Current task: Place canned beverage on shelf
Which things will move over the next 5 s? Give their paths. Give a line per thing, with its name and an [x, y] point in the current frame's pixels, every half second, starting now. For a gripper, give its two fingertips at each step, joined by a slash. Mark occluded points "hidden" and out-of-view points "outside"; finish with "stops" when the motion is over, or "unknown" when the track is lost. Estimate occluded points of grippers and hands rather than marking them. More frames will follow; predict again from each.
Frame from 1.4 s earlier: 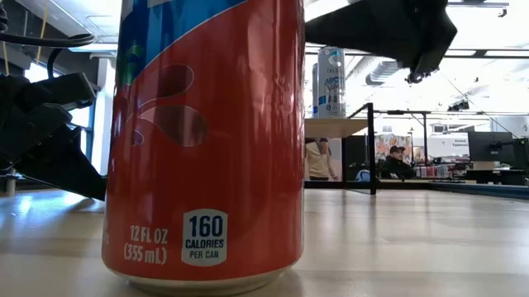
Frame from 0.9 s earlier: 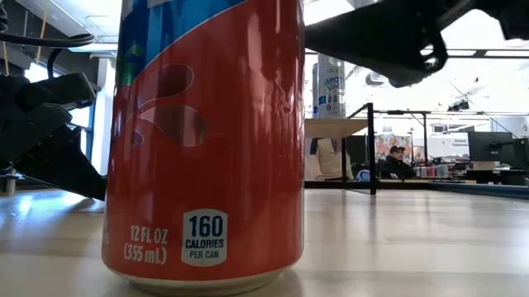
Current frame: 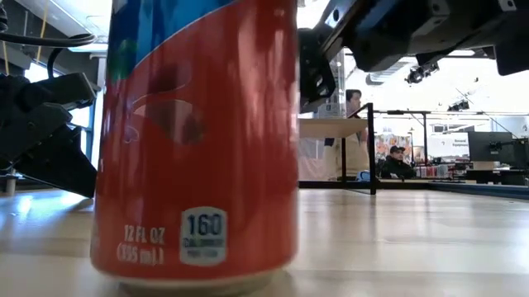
red Fanta can: [198, 117] [201, 118] [203, 120] [233, 111] [277, 94] [275, 98] [269, 117] [262, 136] [263, 141] [253, 130] [250, 128]
robot's right gripper: outside/[191, 59] outside/[203, 72] outside/[183, 69] [254, 46]/[231, 95] [302, 34]/[271, 72] [272, 59]/[257, 79] [267, 84]/[252, 101] [261, 96]/[249, 112] [260, 103]/[250, 118] [250, 91]/[245, 106] [246, 88]/[243, 105]

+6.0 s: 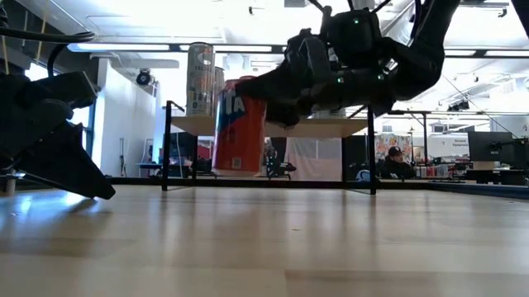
red Fanta can: [241, 129] [240, 136] [240, 141] [240, 143] [237, 151] stops
robot's right gripper: [238, 89]/[237, 107] [237, 97]/[236, 115] [237, 102]/[237, 119] [235, 102]/[236, 120] [232, 109]/[234, 129] [230, 103]/[234, 129] [225, 86]/[236, 118] [236, 72]/[267, 106] [217, 33]/[268, 63] [186, 31]/[245, 68] [307, 12]/[355, 42]

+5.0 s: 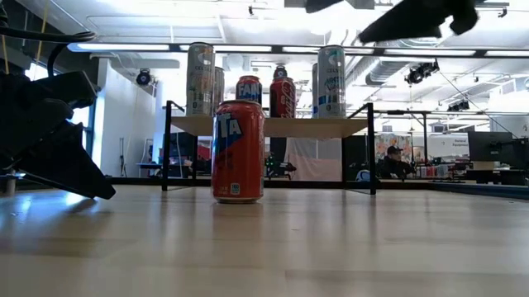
robot's right gripper: [307, 12]/[355, 42] [384, 65]/[408, 96] [380, 114]/[417, 147] [283, 105]/[324, 140] outside/[223, 35] outside/[268, 35] outside/[338, 29] [420, 26]/[387, 54] [439, 38]/[403, 63] [439, 49]/[403, 70] [441, 68]/[404, 84]

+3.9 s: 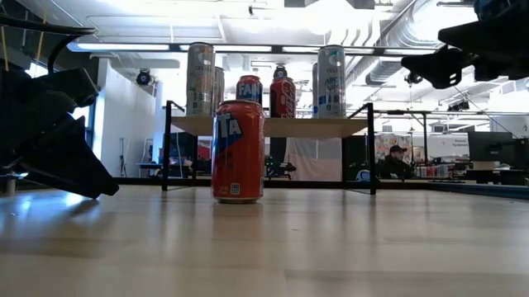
robot's left gripper: [102, 195]/[116, 190] [102, 195]/[116, 190] [102, 195]/[116, 190] [104, 192]/[119, 187] [197, 119]/[210, 72] [216, 106]/[233, 60] [216, 107]/[232, 59] [217, 106]/[232, 58] [217, 107]/[234, 61] [217, 105]/[228, 56] [220, 102]/[223, 51]
robot's right gripper: [437, 37]/[401, 62] [439, 46]/[403, 68] [440, 64]/[404, 81] [442, 74]/[405, 88] stops

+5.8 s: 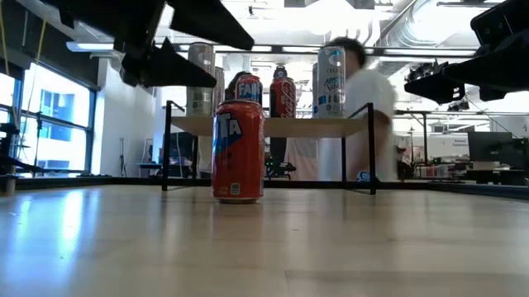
red Fanta can: [238, 152] [237, 152] [237, 152] [235, 149] [227, 135] [228, 121] [260, 85] [276, 69] [274, 72] [268, 79] [261, 86]
robot's left gripper: [218, 81]/[250, 45] [212, 111]/[256, 97] [218, 136]/[263, 129] [227, 140]/[266, 136] [226, 132]/[253, 128] [221, 105]/[250, 102] [250, 70]/[280, 69] [264, 50]/[293, 46] [259, 60]/[285, 60] [251, 70]/[276, 71] [247, 74]/[271, 74]

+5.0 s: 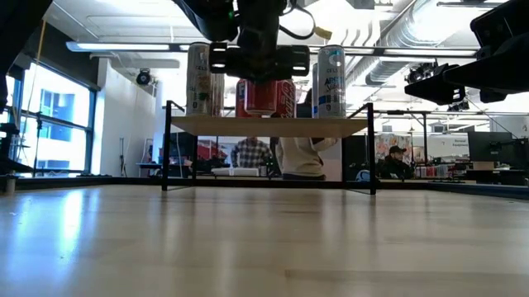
red Fanta can: [261, 86] [260, 87] [260, 87] [260, 87] [259, 88] [259, 88] [259, 88] [260, 88] [256, 88] [246, 87] [246, 87]
robot's left gripper: [247, 74]/[271, 74] [247, 74]/[271, 77] [245, 76]/[272, 76] [241, 80]/[272, 79] [240, 79]/[277, 76] [245, 73]/[284, 71] [242, 80]/[276, 80] [248, 81]/[267, 81] [245, 83]/[264, 84] [234, 83]/[253, 84] [233, 83]/[252, 84]

